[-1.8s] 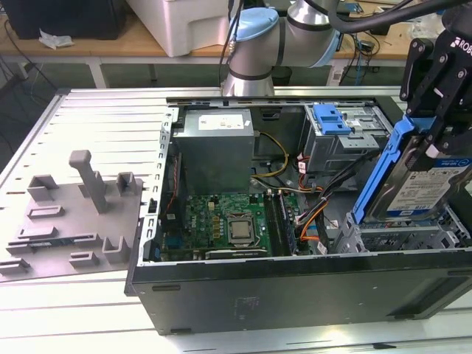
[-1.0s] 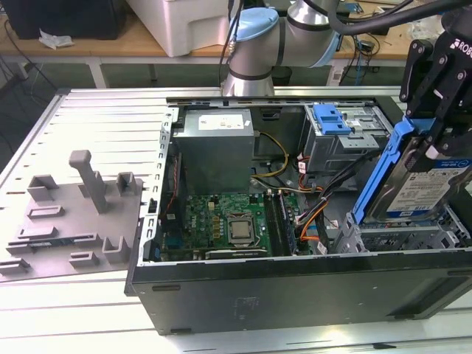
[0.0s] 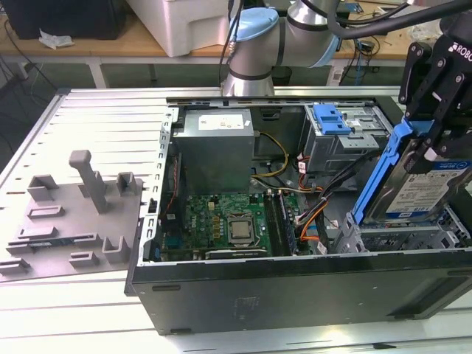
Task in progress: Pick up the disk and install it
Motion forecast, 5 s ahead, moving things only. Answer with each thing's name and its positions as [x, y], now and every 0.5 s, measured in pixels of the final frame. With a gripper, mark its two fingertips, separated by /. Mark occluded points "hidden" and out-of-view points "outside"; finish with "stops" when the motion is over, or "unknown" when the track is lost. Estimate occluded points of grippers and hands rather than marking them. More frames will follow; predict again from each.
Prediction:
hard disk in blue caddy: [417, 177] [416, 178] [415, 179] [414, 182] [412, 184] [411, 186] [410, 187] [409, 189] [408, 190] [407, 192] [405, 194]
gripper: [403, 153]/[415, 170] [402, 154]/[414, 171] [402, 155]/[413, 173] [401, 157]/[412, 174] [398, 162]/[409, 179] [397, 163]/[408, 181] [396, 165]/[407, 182] [395, 166]/[406, 184] [394, 168]/[405, 185] [393, 169]/[404, 187] [392, 172]/[402, 189]

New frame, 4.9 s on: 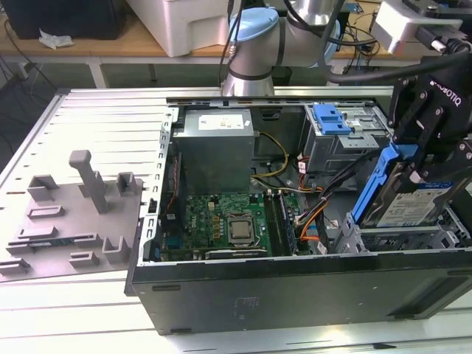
hard disk in blue caddy: [406, 194] [405, 196] [404, 197] [402, 199] [401, 200] [397, 207] [382, 237] [379, 243] stops
gripper: [392, 171]/[403, 189] [391, 173]/[401, 190] [390, 175]/[400, 192] stops

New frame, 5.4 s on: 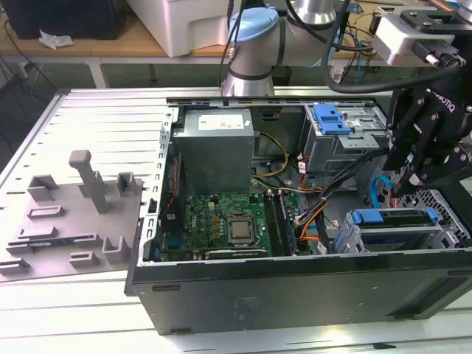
gripper: [393, 169]/[405, 190] [396, 170]/[407, 191] [403, 178]/[414, 198] [406, 181]/[419, 199] [394, 160]/[405, 175] [398, 158]/[409, 172] [407, 157]/[419, 170] [413, 156]/[425, 168] [413, 158]/[424, 170] [411, 160]/[422, 172] [412, 164]/[423, 175]

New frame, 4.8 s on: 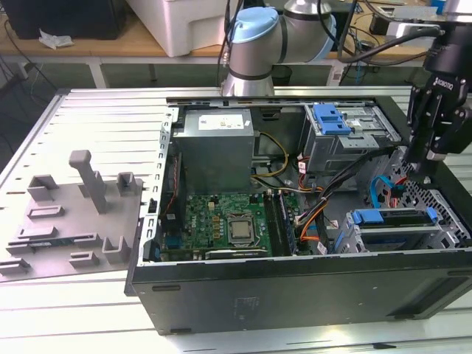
gripper: [413, 162]/[423, 174] [412, 167]/[419, 175] [412, 170]/[419, 177] [406, 167]/[412, 174] [404, 165]/[410, 172] [405, 169]/[408, 171] [406, 170]/[407, 172] [401, 171]/[403, 173] [402, 169]/[404, 171] [403, 170]/[405, 172] [404, 173]/[406, 175]

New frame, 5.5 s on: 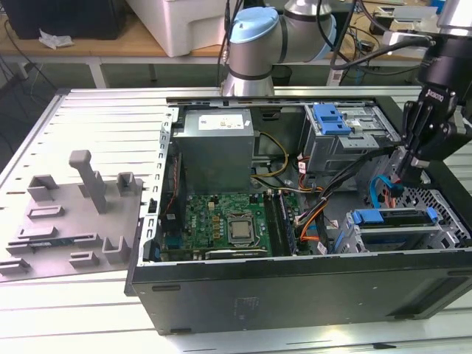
gripper: [406, 177]/[408, 179] [407, 180]/[409, 182] [408, 183]/[409, 185] [409, 185]/[410, 188] [408, 188]/[410, 191] [407, 190]/[409, 192] [406, 193]/[408, 196] stops

